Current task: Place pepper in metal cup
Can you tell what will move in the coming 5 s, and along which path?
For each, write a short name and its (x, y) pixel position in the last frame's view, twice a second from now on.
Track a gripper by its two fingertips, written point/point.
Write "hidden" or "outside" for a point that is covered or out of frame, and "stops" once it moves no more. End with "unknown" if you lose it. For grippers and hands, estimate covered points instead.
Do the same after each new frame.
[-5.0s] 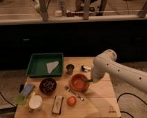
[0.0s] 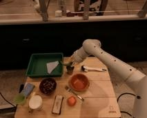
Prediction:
robot's right gripper: (71, 63)/(70, 63) (70, 63)/(69, 63) (69, 63)/(69, 62) (69, 63)/(68, 62) (68, 63)/(68, 62) stops

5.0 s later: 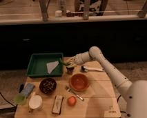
robot's right gripper: (67, 64)/(67, 63) (67, 64)/(67, 63) (67, 65)/(67, 62) (67, 65)/(67, 62) (67, 66)/(67, 62) (67, 66)/(67, 62) (67, 67)/(67, 62) (67, 68)/(66, 61) stops

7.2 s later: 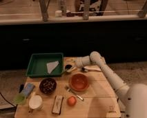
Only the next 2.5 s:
green pepper: (64, 71) (66, 76) (68, 80) stops
metal cup: (69, 69) (69, 72) (68, 74) stops

